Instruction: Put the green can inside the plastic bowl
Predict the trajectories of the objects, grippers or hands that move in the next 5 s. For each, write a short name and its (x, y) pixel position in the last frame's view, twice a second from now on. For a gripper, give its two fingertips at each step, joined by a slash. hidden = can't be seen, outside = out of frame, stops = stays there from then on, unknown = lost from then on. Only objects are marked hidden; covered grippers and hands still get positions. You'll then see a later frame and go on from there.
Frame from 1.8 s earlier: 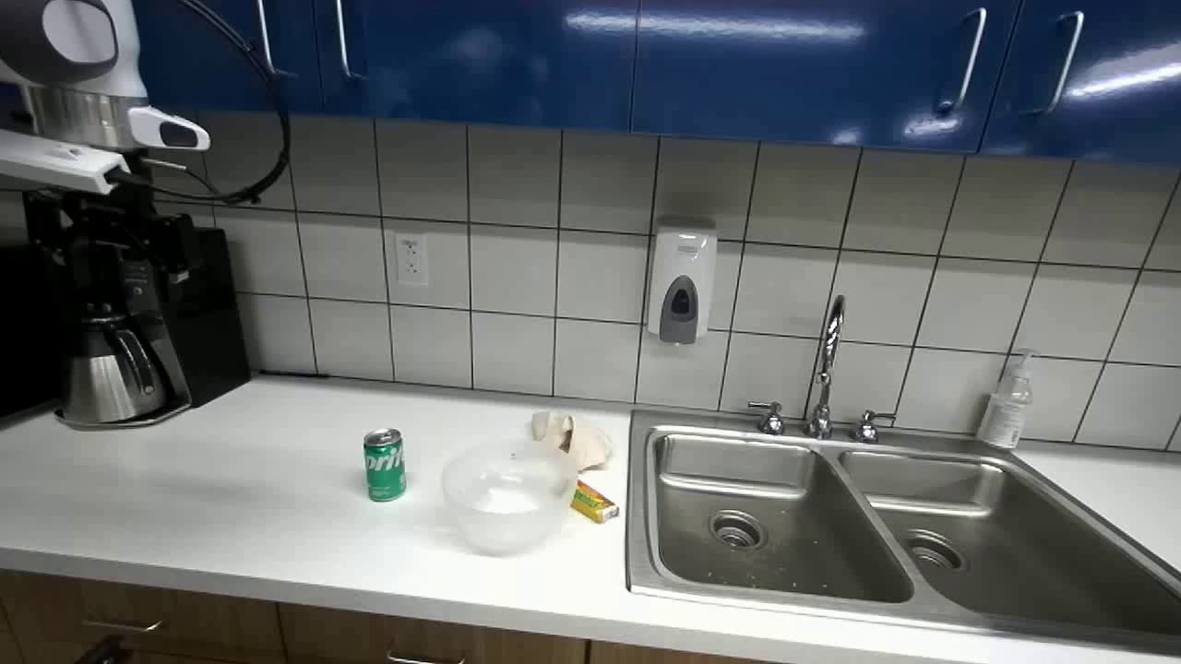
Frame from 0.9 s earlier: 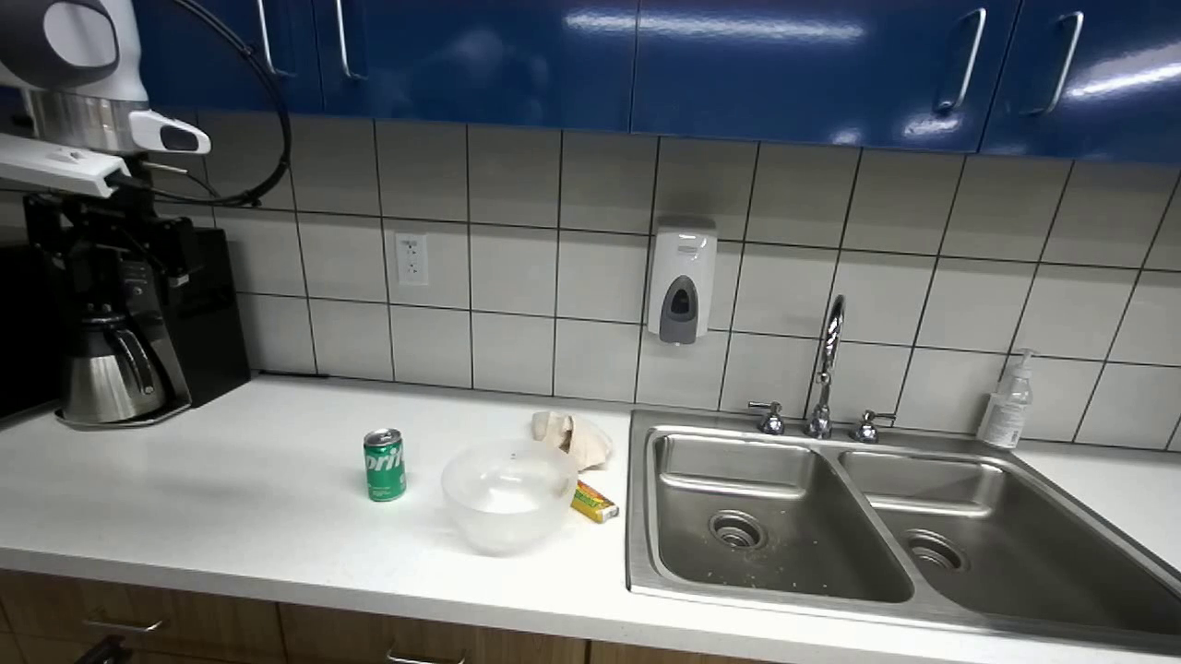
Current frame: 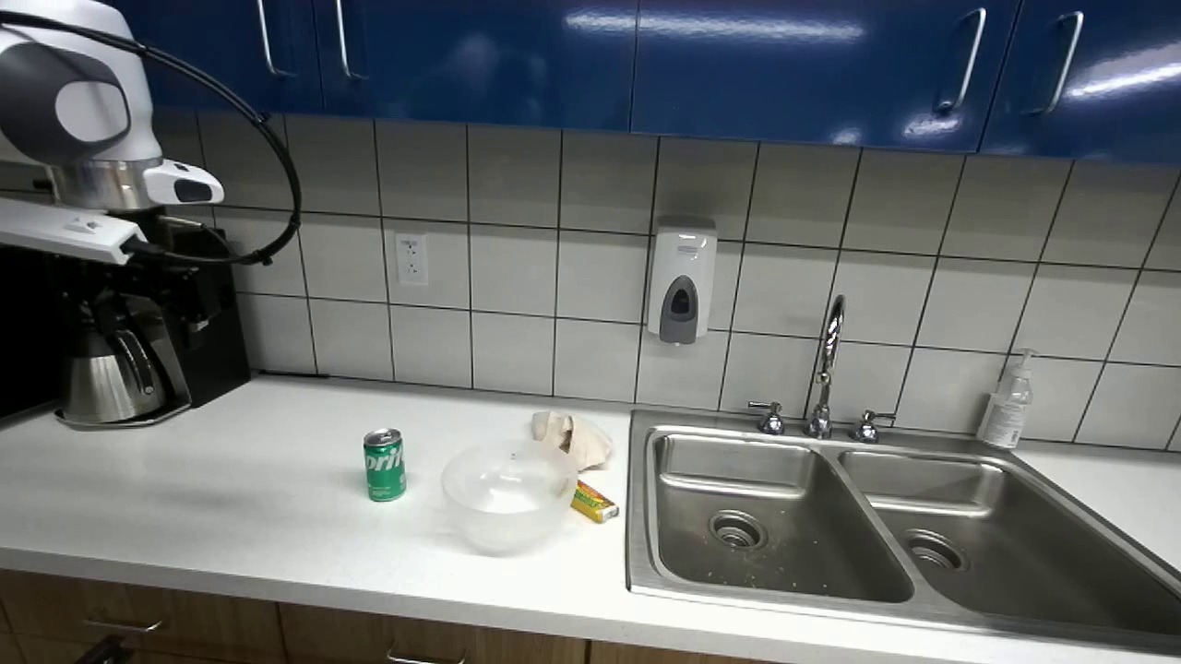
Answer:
gripper: (194, 343)/(113, 334) (238, 363)/(164, 355) (301, 377)/(236, 368) (344, 388)/(286, 376) (372, 410)/(319, 398) (385, 423)/(335, 411) (398, 434)/(349, 423) (405, 445)/(357, 433) (406, 456)/(359, 445) (403, 464)/(357, 453) (397, 471)/(361, 462)

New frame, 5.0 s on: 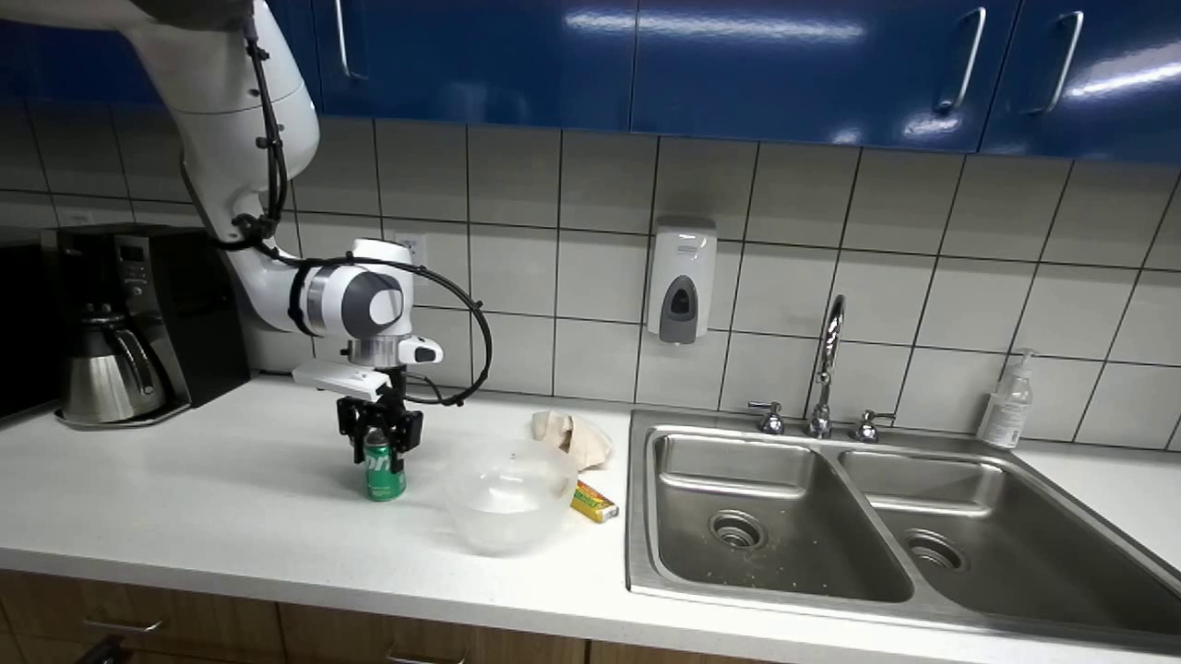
green soda can: (384, 465) (382, 453) (381, 439) (386, 416) (398, 410) (418, 418) (443, 432) (472, 450) (500, 469) (519, 479) (528, 481)
gripper: (397, 471)/(361, 462) (394, 471)/(363, 463) (392, 438)/(361, 431) (395, 411)/(364, 404) (409, 416)/(378, 409) (428, 423)/(397, 415) (457, 434)/(428, 425) (491, 455)/(462, 442) (513, 480)/(486, 465) (526, 499)/(503, 480) (534, 514)/(514, 493)

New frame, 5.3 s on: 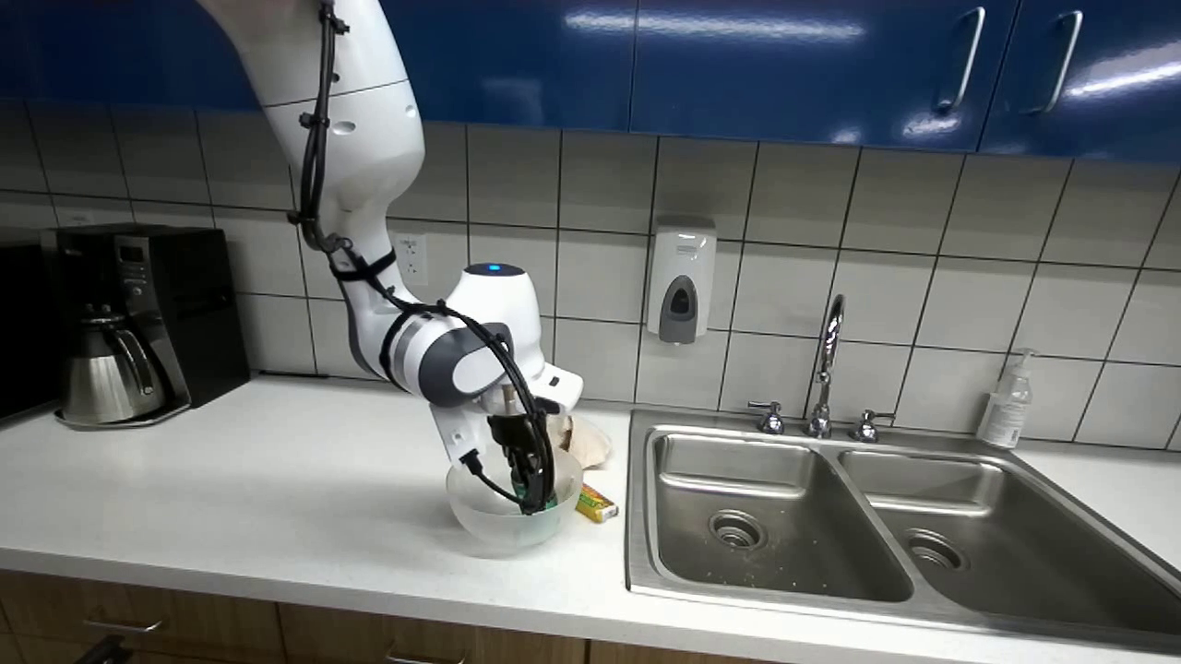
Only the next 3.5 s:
gripper: (538, 512)/(522, 488) (544, 516)/(523, 483) (547, 516)/(524, 479) (552, 488)/(528, 454) (550, 450)/(525, 418) (507, 424)/(481, 393) (445, 393)/(413, 364) (355, 359)/(314, 334)

